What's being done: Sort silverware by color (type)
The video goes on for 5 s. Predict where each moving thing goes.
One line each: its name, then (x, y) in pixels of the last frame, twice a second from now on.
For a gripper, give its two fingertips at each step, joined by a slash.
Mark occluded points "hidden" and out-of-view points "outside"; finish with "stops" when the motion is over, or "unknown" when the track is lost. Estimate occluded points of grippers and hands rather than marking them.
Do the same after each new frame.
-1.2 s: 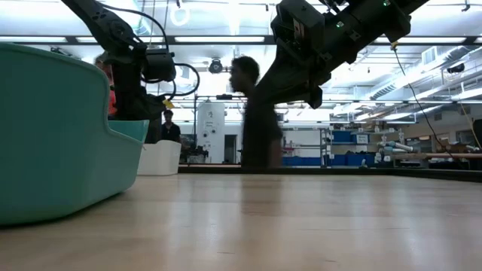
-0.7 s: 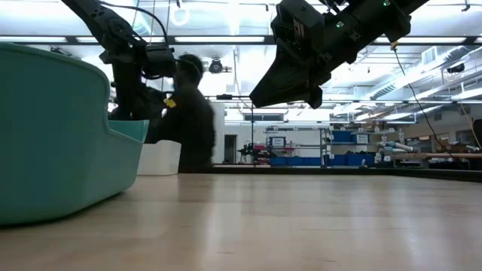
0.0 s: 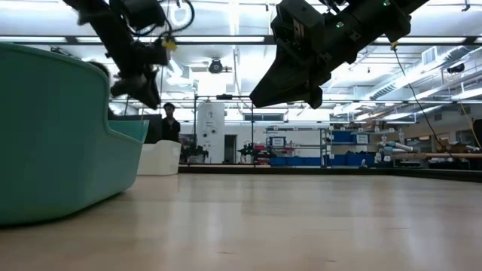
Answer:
robot's left gripper: (159, 104)/(156, 109) (162, 68)/(159, 65) (145, 67)/(140, 59) (136, 40)/(127, 31) (120, 33)/(109, 23) (107, 48)/(93, 39) (105, 52)/(90, 45) (102, 40)/(88, 32) stops
robot's right gripper: (251, 98)/(254, 104) (252, 91)/(255, 96) (278, 55)/(280, 60) (323, 29)/(322, 33) (363, 7)/(361, 11) (371, 34)/(370, 38) (368, 47)/(368, 51) (374, 43)/(374, 46) stops

